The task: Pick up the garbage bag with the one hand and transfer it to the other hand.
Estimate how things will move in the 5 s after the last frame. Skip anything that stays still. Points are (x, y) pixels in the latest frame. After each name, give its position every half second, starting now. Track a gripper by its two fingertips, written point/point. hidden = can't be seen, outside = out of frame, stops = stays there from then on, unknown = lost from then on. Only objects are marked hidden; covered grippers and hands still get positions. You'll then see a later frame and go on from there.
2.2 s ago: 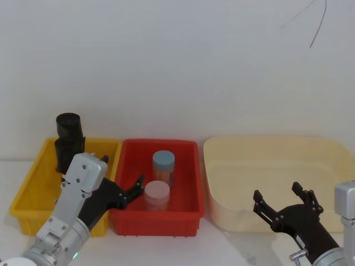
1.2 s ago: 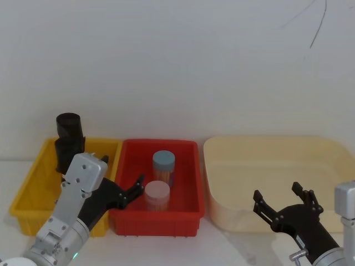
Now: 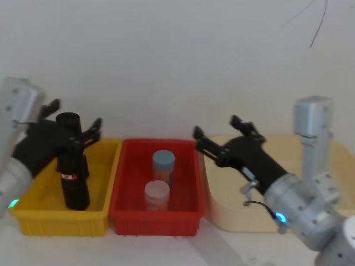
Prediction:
left gripper: (58, 101)/(99, 120) (31, 115)/(70, 130) (5, 129)/(41, 139) (14, 142)/(49, 154) (28, 142)/(60, 158) (41, 141)/(72, 158) (54, 142)/(84, 157) (65, 141)/(94, 156) (68, 141)/(97, 156) (70, 141)/(98, 156) (72, 142)/(97, 155)
right gripper: (197, 129)/(234, 117) (164, 139)/(200, 125) (130, 150)/(166, 132) (127, 164)/(161, 143) (135, 168)/(167, 149) (142, 172)/(172, 154) (146, 178)/(175, 160) (145, 184)/(174, 165) (142, 189)/(171, 171) (142, 193)/(170, 176) (143, 194)/(167, 178)

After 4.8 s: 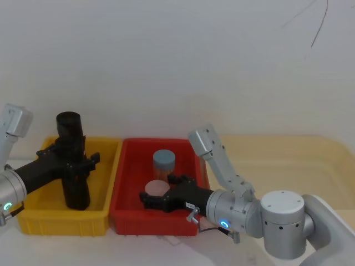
black garbage bag roll: (73, 173) (75, 174) (75, 175) (76, 175) (76, 172) (79, 144) (95, 91) (140, 49) (188, 37) (216, 35) (224, 35)
pink-lidded toothpick jar: (157, 198) (158, 198) (158, 198) (158, 198) (158, 195) (161, 174) (180, 130) (229, 96) (273, 102) (288, 148) (285, 172)
left gripper: (70, 141)/(99, 156) (76, 144)/(94, 154) (79, 145)/(92, 152) (80, 145)/(91, 152) (81, 141)/(91, 148) (83, 115)/(94, 122) (99, 61)/(110, 69) (142, 17)/(154, 26) (193, 6)/(205, 14) (223, 4)/(234, 13) (231, 4)/(242, 13)
right gripper: (141, 195)/(169, 177) (144, 192)/(164, 180) (144, 192)/(164, 180) (144, 192)/(164, 180) (145, 189)/(164, 176) (149, 165)/(169, 152) (169, 120)/(192, 109) (219, 84)/(244, 75) (263, 90)/(290, 83) (283, 107)/(313, 102) (278, 113)/(312, 106)

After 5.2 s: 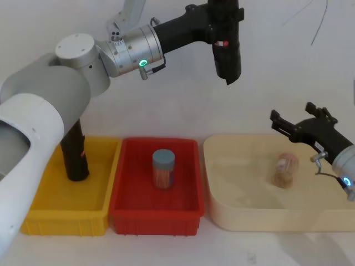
black garbage bag roll: (225, 35) (226, 35) (226, 36) (224, 36) (223, 36) (222, 37) (224, 37) (239, 38) (278, 75) (309, 156) (325, 197)
left gripper: (233, 4)/(243, 13) (234, 4)/(245, 13) (234, 4)/(245, 13) (234, 4)/(245, 13) (234, 4)/(245, 13) (234, 3)/(245, 14) (233, 2)/(247, 15) (227, 1)/(251, 18) stops
right gripper: (273, 112)/(309, 104) (237, 85)/(272, 71) (210, 64)/(245, 48) (198, 54)/(233, 37) (197, 47)/(226, 33) (199, 44)/(222, 33) (201, 43)/(222, 33) (216, 44)/(236, 34) (262, 49)/(285, 40) (299, 59)/(333, 48) (310, 64)/(351, 51)

